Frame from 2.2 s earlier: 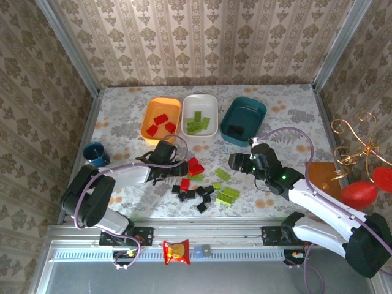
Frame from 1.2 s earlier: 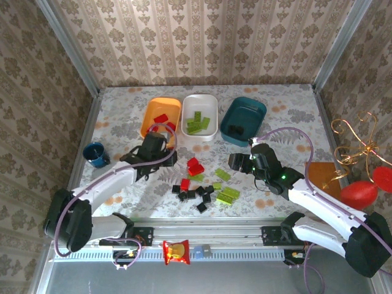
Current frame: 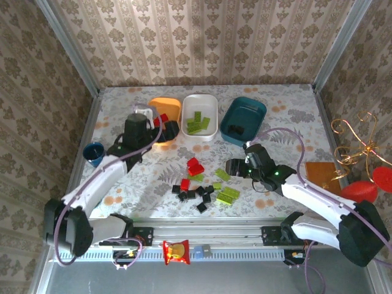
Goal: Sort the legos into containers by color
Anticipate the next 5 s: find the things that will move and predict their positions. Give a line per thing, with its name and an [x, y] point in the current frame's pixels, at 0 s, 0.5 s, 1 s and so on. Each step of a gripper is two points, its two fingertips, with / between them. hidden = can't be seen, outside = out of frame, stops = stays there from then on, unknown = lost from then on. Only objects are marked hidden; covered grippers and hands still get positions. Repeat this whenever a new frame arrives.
small green lego brick: [216, 186] hidden hidden hidden hidden hidden hidden hidden hidden [211, 121] [211, 121]
robot's left gripper: [156, 128]/[175, 124] [157, 160]/[176, 159] [155, 164]/[174, 162] [154, 164]/[173, 162] [155, 164]/[174, 162] [155, 165]/[173, 162] [154, 165]/[173, 162] [155, 164]/[173, 161] [156, 168]/[174, 165] [169, 167]/[187, 168] [182, 157]/[197, 161]
robot's right gripper: [228, 165]/[244, 166] [210, 177]/[224, 173] [213, 181]/[223, 178] [220, 181]/[230, 178] [219, 180]/[234, 176] [220, 185]/[232, 181] [223, 187]/[230, 185] [206, 143]/[212, 141] [196, 121]/[208, 120] [201, 128]/[216, 128] [221, 148]/[237, 148]

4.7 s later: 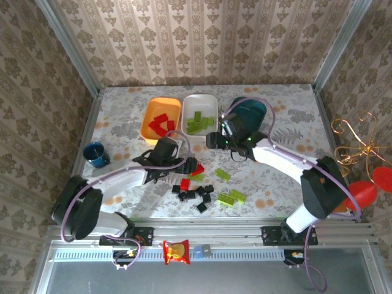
red lego brick: [194, 164] hidden hidden hidden hidden hidden [165, 130] stops
robot's left gripper: [177, 162]/[194, 164] [183, 156]/[197, 160] [186, 156]/[200, 160] [186, 157]/[200, 162] [191, 159]/[199, 161] [170, 135]/[177, 136] [153, 125]/[164, 123] [158, 121]/[178, 119] [157, 144]/[176, 143] [158, 148]/[177, 147] [161, 158]/[179, 158]
robot's right gripper: [209, 140]/[224, 139] [224, 147]/[240, 147] [226, 147]/[242, 147] [227, 148]/[242, 148] [228, 148]/[244, 148] [228, 148]/[244, 148] [228, 154]/[244, 155] [219, 178]/[235, 175] [216, 178]/[230, 173] [219, 175]/[225, 173] [213, 147]/[219, 145]

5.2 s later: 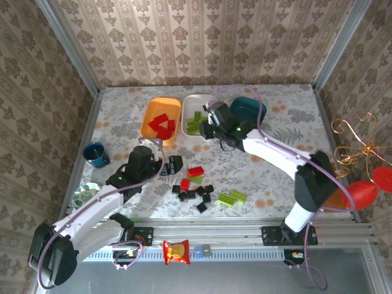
black lego brick: [183, 196] [183, 196] [183, 196] [183, 196] hidden hidden hidden hidden hidden hidden [250, 124]
robot's left gripper: [162, 158]/[180, 158] [162, 159]/[180, 160] [168, 166]/[185, 169] [165, 187]/[178, 190] [173, 195]/[183, 199] [176, 192]/[186, 196] [180, 189]/[189, 194] [182, 186]/[187, 188] [209, 141]/[214, 143] [238, 119]/[243, 120] [234, 117]/[247, 121]
robot's right gripper: [203, 127]/[209, 125] [194, 117]/[209, 116] [203, 130]/[219, 129] [219, 155]/[235, 154] [221, 154]/[237, 153] [223, 153]/[239, 152] [225, 154]/[241, 153] [230, 151]/[247, 151] [253, 146]/[272, 149] [256, 151]/[275, 155] [252, 152]/[270, 155]

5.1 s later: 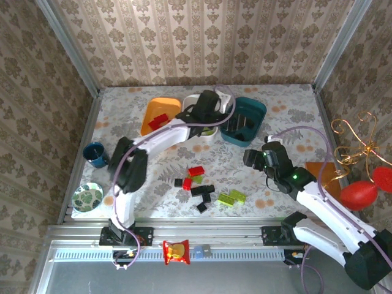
black lego brick: [203, 190] [203, 190] [203, 190] [206, 178] [211, 175] [212, 180] [215, 179] stops
robot's left gripper: [230, 117]/[243, 120] [184, 145]/[202, 150] [160, 161]/[180, 165] [160, 163]/[180, 167] stops
robot's right gripper: [248, 153]/[266, 156] [213, 182]/[229, 177] [206, 189]/[219, 183] [209, 183]/[215, 181] [217, 173]/[223, 171] [216, 178]/[229, 175] [219, 176]/[232, 174] [223, 174]/[233, 173] [224, 174]/[235, 173] [225, 158]/[232, 157] [234, 122]/[243, 123]

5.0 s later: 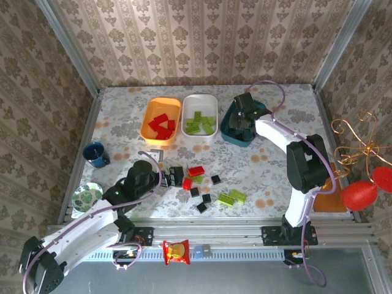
robot's left gripper: [162, 165]/[181, 167] [161, 165]/[180, 167] [159, 165]/[178, 166] [158, 166]/[177, 167] [158, 166]/[177, 167] [158, 167]/[177, 168] [163, 171]/[181, 172] [165, 178]/[179, 179] [160, 178]/[169, 178] [159, 180]/[174, 180] [160, 179]/[168, 180]
robot's right gripper: [234, 122]/[243, 123] [223, 124]/[239, 124] [208, 176]/[224, 170] [212, 179]/[221, 176] [227, 147]/[234, 147] [239, 116]/[251, 117] [228, 130]/[244, 131] [232, 141]/[248, 142] [234, 142]/[250, 143] stops

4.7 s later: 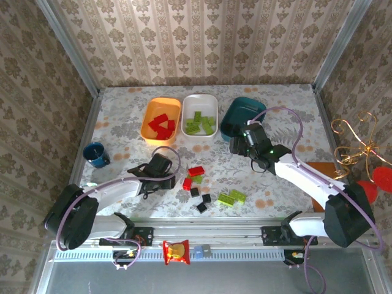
red lego brick: [196, 171] [196, 171] [196, 171] [196, 171] [196, 171] [196, 171] [196, 171] [196, 171] hidden hidden [156, 130]
robot's left gripper: [160, 180]/[171, 180] [167, 177]/[174, 177] [221, 136]/[227, 138] [232, 122]/[243, 125] [212, 122]/[227, 125] [160, 150]/[180, 153] [150, 162]/[170, 163] [149, 163]/[169, 163] [146, 164]/[166, 164] [143, 169]/[163, 168] [143, 172]/[163, 170]
robot's right gripper: [235, 143]/[251, 144] [238, 144]/[254, 146] [247, 149]/[264, 151] [248, 153]/[265, 156] [229, 170]/[244, 169] [198, 175]/[215, 170] [189, 174]/[206, 170] [186, 172]/[203, 169] [186, 168]/[198, 165] [160, 128]/[171, 125] [151, 119]/[167, 118]

